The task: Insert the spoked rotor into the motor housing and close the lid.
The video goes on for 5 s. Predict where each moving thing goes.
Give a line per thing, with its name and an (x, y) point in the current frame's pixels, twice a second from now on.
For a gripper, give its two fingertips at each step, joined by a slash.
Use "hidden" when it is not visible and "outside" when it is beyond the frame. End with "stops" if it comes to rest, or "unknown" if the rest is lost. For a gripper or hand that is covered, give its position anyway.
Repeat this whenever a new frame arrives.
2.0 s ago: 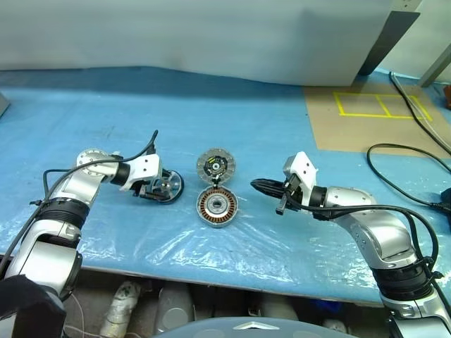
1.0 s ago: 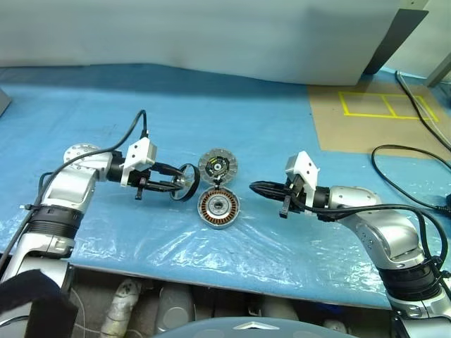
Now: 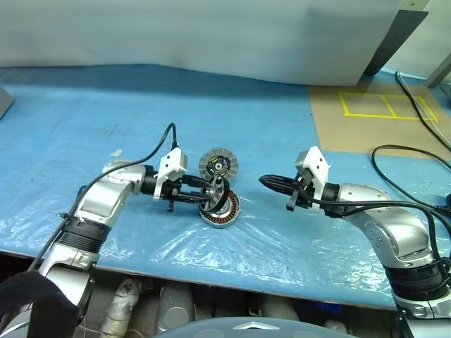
spoked rotor: (215, 194) (213, 201) (215, 207) (216, 208) (214, 208) (214, 208) (216, 208) stops
round silver motor lid: (218, 166) (211, 167) (216, 169) (220, 169) (218, 169) (218, 169) (220, 170) (222, 175) (225, 180) (225, 198) (224, 208)
left gripper: (212, 185)/(211, 199) (210, 191)/(207, 208) (213, 186)/(210, 209) (207, 163)/(207, 187) (191, 161)/(199, 180) (188, 152)/(197, 168) (191, 140)/(195, 144) (212, 154)/(214, 157) (233, 167)/(234, 170) (237, 193)/(237, 196) (235, 188)/(236, 192)
right gripper: (260, 177)/(259, 180) (261, 177)/(260, 180) (261, 178)/(260, 180) (250, 184)/(249, 186) (211, 199)/(210, 201) (219, 201)/(218, 204) (240, 178)/(239, 180) (255, 180)/(253, 183) (269, 183)/(268, 185) (271, 183)/(270, 185) (263, 184)/(262, 186)

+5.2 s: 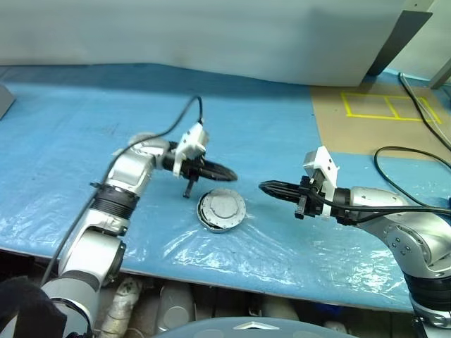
spoked rotor: (218, 209) (218, 209) (216, 208) (212, 208) (208, 211) (209, 209) (208, 206) (207, 206) (207, 206) (206, 206) hidden
motor housing with copper coils: (218, 211) (218, 211) (216, 211) (212, 211) (208, 212) (209, 210) (208, 208) (207, 208) (207, 208) (206, 207) (205, 204)
round silver motor lid: (223, 208) (224, 208) (222, 207) (216, 208) (216, 211) (217, 208) (213, 205) (212, 205) (212, 205) (210, 204) (205, 200)
left gripper: (236, 175)/(237, 179) (187, 174)/(187, 177) (175, 183)/(177, 186) (192, 208)/(192, 211) (190, 211)/(190, 213) (191, 209)/(191, 212) (193, 207)/(193, 210) (192, 206)/(192, 209) (187, 207)/(187, 210) stops
right gripper: (260, 184)/(259, 187) (240, 182)/(235, 204) (228, 184)/(225, 214) (224, 189)/(221, 220) (228, 192)/(226, 219) (232, 188)/(230, 215) (230, 182)/(227, 210) (221, 177)/(218, 208) (208, 189)/(207, 221) (207, 189)/(204, 215) (204, 184)/(200, 209)

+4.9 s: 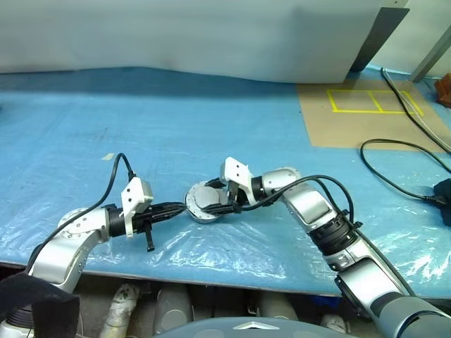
left gripper: (187, 205)/(187, 208) (187, 204)/(187, 207) (187, 204)/(187, 206) (190, 200)/(190, 203) (192, 197)/(192, 199) (193, 194)/(193, 197) stops
right gripper: (204, 184)/(201, 209) (201, 184)/(196, 208) (198, 185)/(195, 210) (200, 185)/(196, 209) (203, 184)/(197, 208) (203, 184)/(197, 207) (204, 185)/(198, 208) (205, 185)/(199, 209) (210, 178)/(203, 203) (217, 166)/(208, 194) (233, 201)/(231, 204)

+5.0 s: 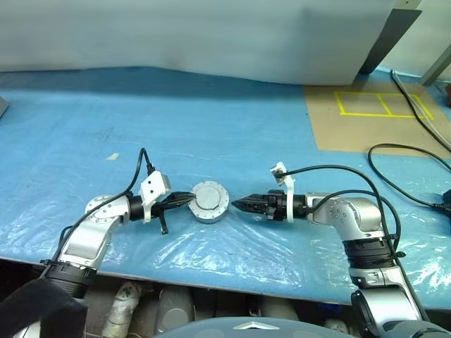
motor housing with copper coils: (209, 204) (209, 204) (205, 203) (203, 201) (207, 194) (207, 176) (206, 158) (206, 148) (209, 150) (207, 151) (211, 151)
round silver motor lid: (209, 200) (208, 200) (204, 199) (203, 197) (206, 189) (206, 172) (205, 155) (206, 145) (209, 147) stops
left gripper: (195, 194)/(195, 196) (195, 194)/(195, 197) (194, 194)/(194, 197) (197, 190)/(197, 192) (190, 179)/(191, 183) (194, 168)/(194, 174) (199, 156)/(197, 165) (206, 147)/(204, 157) (214, 138)/(210, 149) stops
right gripper: (233, 201)/(231, 204) (217, 208)/(213, 204) (219, 207)/(216, 201) (218, 203)/(215, 197) (223, 194)/(220, 187) (225, 178)/(221, 170) (226, 163)/(222, 154) (227, 154)/(223, 144) (230, 155)/(226, 145) (228, 156)/(224, 145) (229, 152)/(226, 141)

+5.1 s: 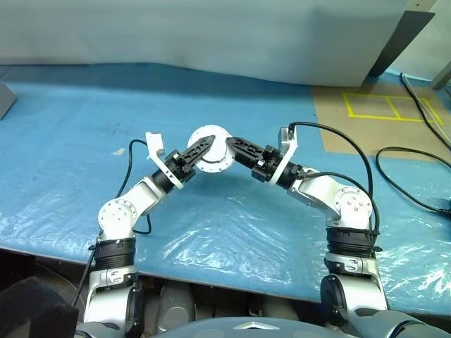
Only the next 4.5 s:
motor housing with copper coils: (212, 151) (213, 146) (167, 132) (127, 141) (125, 146) (124, 146) stops
round silver motor lid: (211, 148) (212, 144) (167, 130) (125, 137) (123, 142) stops
left gripper: (215, 135)/(211, 146) (216, 131)/(212, 142) (168, 119)/(167, 132) (125, 128)/(126, 142) (107, 127)/(108, 146) (128, 125)/(137, 147) (195, 137)/(214, 154) (199, 146)/(217, 164) (196, 146)/(215, 163) (195, 144)/(214, 161)
right gripper: (230, 151)/(226, 139) (229, 151)/(225, 139) (226, 147)/(224, 136) (227, 145)/(224, 135) (227, 146)/(223, 138) (243, 146)/(235, 144) (274, 147)/(258, 151) (278, 149)/(260, 152) (271, 149)/(254, 153) (268, 146)/(252, 151)

